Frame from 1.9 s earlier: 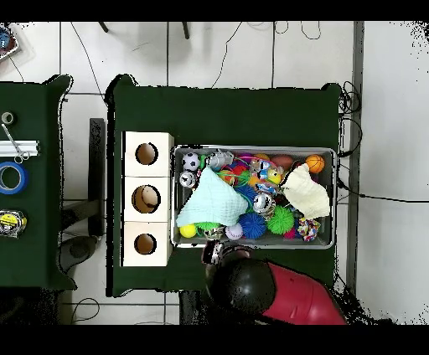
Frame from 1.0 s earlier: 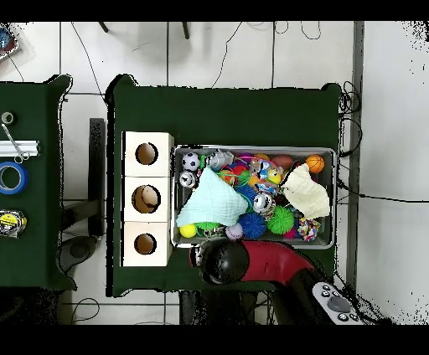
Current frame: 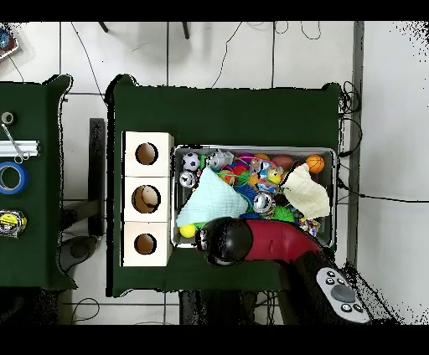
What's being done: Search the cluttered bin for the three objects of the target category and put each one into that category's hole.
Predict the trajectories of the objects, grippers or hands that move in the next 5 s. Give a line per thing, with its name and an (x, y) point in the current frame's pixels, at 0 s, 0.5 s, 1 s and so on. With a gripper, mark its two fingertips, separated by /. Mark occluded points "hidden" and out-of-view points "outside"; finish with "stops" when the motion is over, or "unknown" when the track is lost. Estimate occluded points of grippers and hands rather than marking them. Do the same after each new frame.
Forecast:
gripper: (207, 239)/(221, 237) (207, 226)/(221, 224) (207, 217)/(220, 215) (211, 201)/(224, 199) (217, 190)/(230, 188) (221, 180)/(234, 179) (224, 174)/(237, 173) (225, 169)/(239, 168) (227, 165)/(240, 164) (236, 163)/(250, 163) (248, 161)/(263, 160)

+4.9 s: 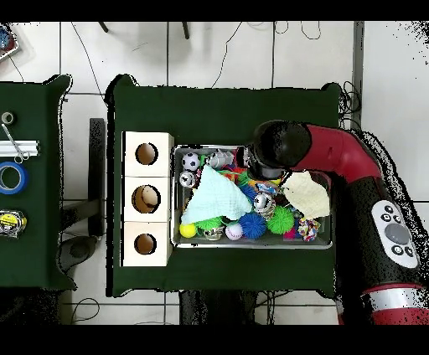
gripper: (247, 160)/(262, 160) (256, 163)/(271, 163) (271, 164)/(285, 165) (279, 169)/(294, 170) (283, 185)/(297, 186) (288, 204)/(302, 205) (281, 211)/(295, 211) (267, 209)/(281, 208) (259, 211)/(273, 210) (261, 211)/(274, 210) (264, 214)/(276, 213)

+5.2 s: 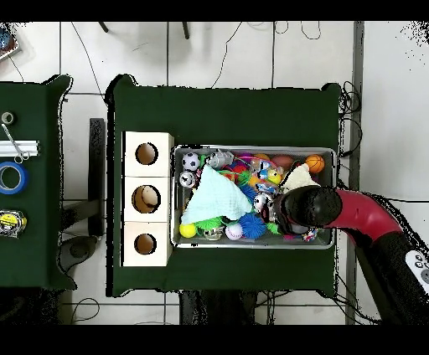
gripper: (263, 214)/(276, 213) (260, 212)/(273, 212) (260, 206)/(272, 206) (260, 207)/(272, 206) (261, 206)/(273, 205) (262, 204)/(273, 204) stops

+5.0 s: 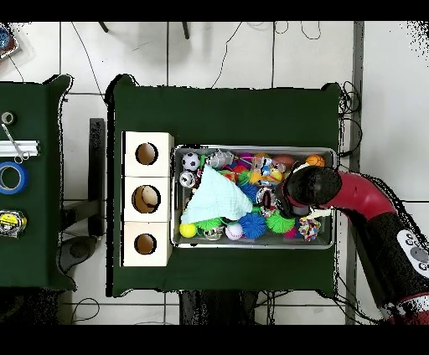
gripper: (265, 204)/(277, 204) (270, 207)/(282, 207) (288, 211)/(300, 212) (297, 216)/(309, 217) (290, 227)/(302, 226) (288, 225)/(302, 224) (282, 224)/(296, 222) (267, 217)/(280, 215) (259, 216)/(271, 214) (256, 222)/(268, 221) (257, 221)/(269, 220)

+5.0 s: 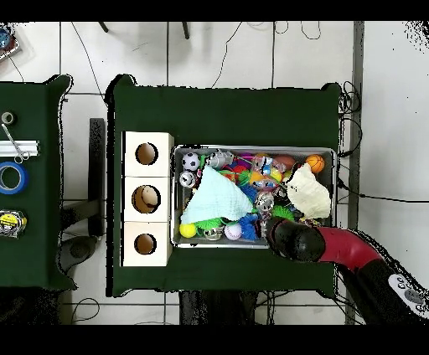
crushed silver can: (265, 203) (265, 202) hidden hidden hidden hidden (266, 197) (264, 194) (258, 192) stops
crushed orange and blue can: (265, 172) (265, 171) (266, 166) (267, 160) (266, 160) (266, 161) (266, 164) stops
gripper: (257, 221)/(269, 220) (250, 217)/(263, 215) (249, 209)/(261, 207) (257, 203)/(270, 202) (271, 196)/(284, 195) (273, 177)/(287, 176) (262, 168)/(277, 166) (267, 167)/(283, 165) (274, 154)/(290, 153) (272, 146)/(287, 145) (263, 152)/(277, 151)

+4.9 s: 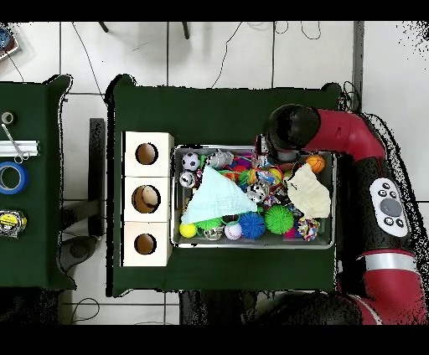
gripper: (265, 150)/(279, 150) (257, 153)/(271, 152) (254, 152)/(267, 151) (253, 152)/(266, 151) (254, 151)/(267, 149) (255, 148)/(269, 146) (254, 156)/(267, 154) (254, 160)/(267, 157) (254, 159)/(267, 156) (256, 154)/(258, 154) (254, 152)/(256, 152)

